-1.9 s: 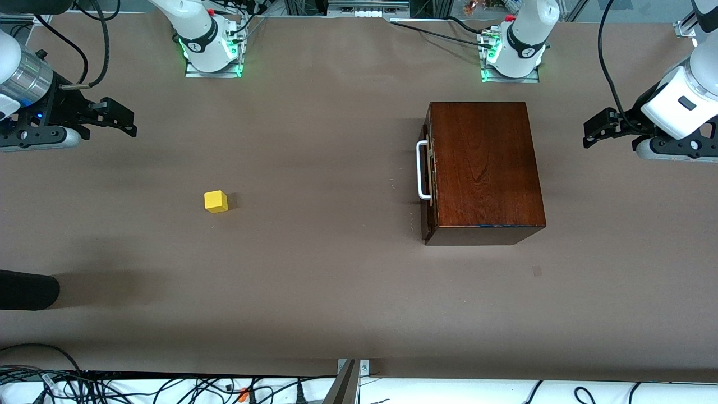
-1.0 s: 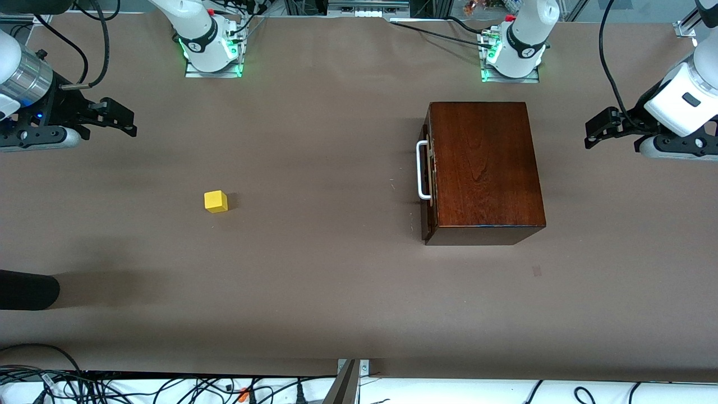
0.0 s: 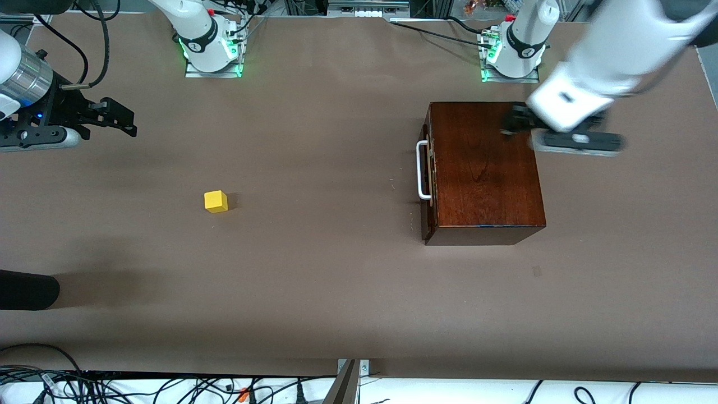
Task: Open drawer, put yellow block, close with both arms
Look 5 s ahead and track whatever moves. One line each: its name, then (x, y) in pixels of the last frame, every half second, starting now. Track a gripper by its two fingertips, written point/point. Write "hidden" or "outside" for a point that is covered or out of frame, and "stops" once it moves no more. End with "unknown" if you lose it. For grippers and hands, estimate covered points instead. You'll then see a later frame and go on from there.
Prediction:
wooden drawer with white handle: (467, 173) (467, 173) (467, 173) (467, 173) (467, 173) (467, 173) (467, 173) (467, 173) (457, 173) (444, 173) (434, 173)
robot's left gripper: (502, 136)/(546, 140) (402, 116)/(442, 116) (370, 128)/(406, 127) (379, 145)/(412, 144) (388, 155)/(419, 154) (391, 162)/(421, 161) (390, 165)/(420, 164) (389, 168)/(419, 166) (384, 168)/(414, 166) (364, 167)/(394, 167) (357, 165)/(387, 165)
robot's right gripper: (91, 136)/(134, 133) (91, 136)/(134, 133) (91, 136)/(134, 133) (91, 136)/(134, 133) (91, 136)/(134, 133) (91, 136)/(134, 133) (92, 138)/(135, 135) (98, 146)/(140, 143) (97, 147)/(139, 140) (119, 150)/(159, 140) (138, 166)/(175, 156)

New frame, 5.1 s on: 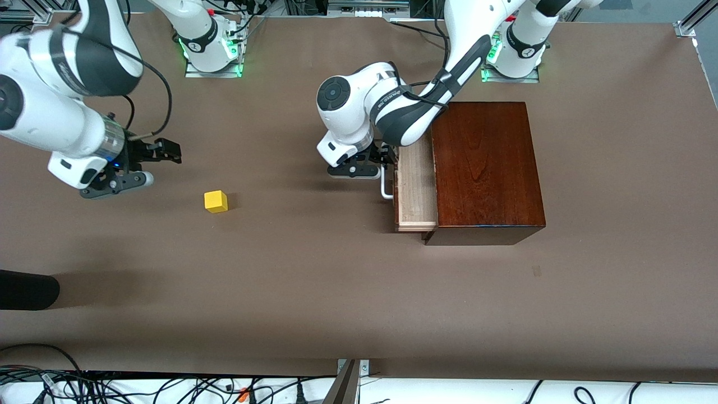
yellow block: (215, 202) (215, 202) (215, 202) (215, 202) (218, 202) (232, 199) (269, 186) (346, 140) (394, 113) (392, 129) (390, 145)
wooden drawer with white handle: (432, 173) (421, 174) (414, 174) stops
robot's left gripper: (353, 165)/(383, 165) (341, 167)/(371, 167) (336, 168)/(367, 168) (328, 171)/(361, 171) (401, 177)/(439, 177) (505, 178)/(547, 179) (568, 163)/(611, 167) (590, 143)/(634, 146) stops
robot's right gripper: (142, 168)/(178, 160) (163, 180)/(196, 175) (184, 192)/(213, 188) (198, 199)/(227, 194) (206, 200)/(227, 197) (209, 206)/(225, 201) (250, 190)/(266, 177) (341, 143)/(349, 126) (392, 120)/(394, 103) (391, 143)/(392, 127) (391, 155)/(391, 140)

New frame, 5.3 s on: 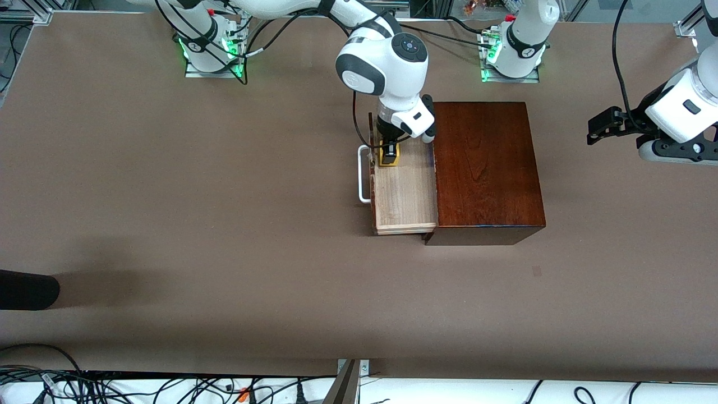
robot's left gripper: (590, 140)/(636, 144) (590, 141)/(636, 145) (590, 141)/(636, 145) (589, 141)/(635, 145) (572, 137)/(618, 144) (468, 135)/(507, 154) (386, 127)/(404, 160) (364, 135)/(363, 165) (364, 145)/(361, 174) (366, 149)/(364, 178) (372, 146)/(372, 175)
robot's right gripper: (386, 162)/(385, 146) (385, 168)/(384, 153) (384, 170)/(383, 152) (381, 147)/(383, 117) (273, 183)/(295, 147) (148, 140)/(189, 106) (75, 120)/(121, 97) (96, 131)/(140, 120) (92, 137)/(137, 126) stops

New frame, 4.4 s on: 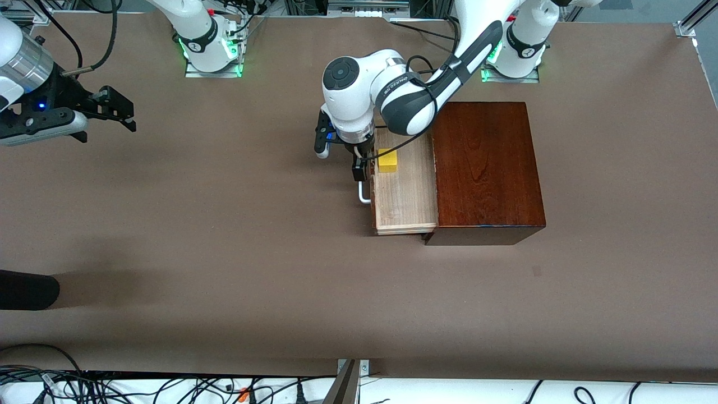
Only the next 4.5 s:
yellow block: (387, 160) (392, 159) (403, 157) (417, 157) hidden hidden hidden hidden hidden hidden
wooden drawer with white handle: (409, 174) (412, 172) (424, 172) (439, 172) (453, 173) (465, 173) stops
robot's left gripper: (366, 149)/(363, 178) (371, 146)/(370, 175) (386, 145)/(386, 174) (396, 147)/(398, 176) (412, 145)/(415, 175) (424, 146)/(428, 176) (408, 144)/(418, 172) (376, 120)/(408, 129) (428, 121)/(471, 107) (518, 123)/(564, 109)

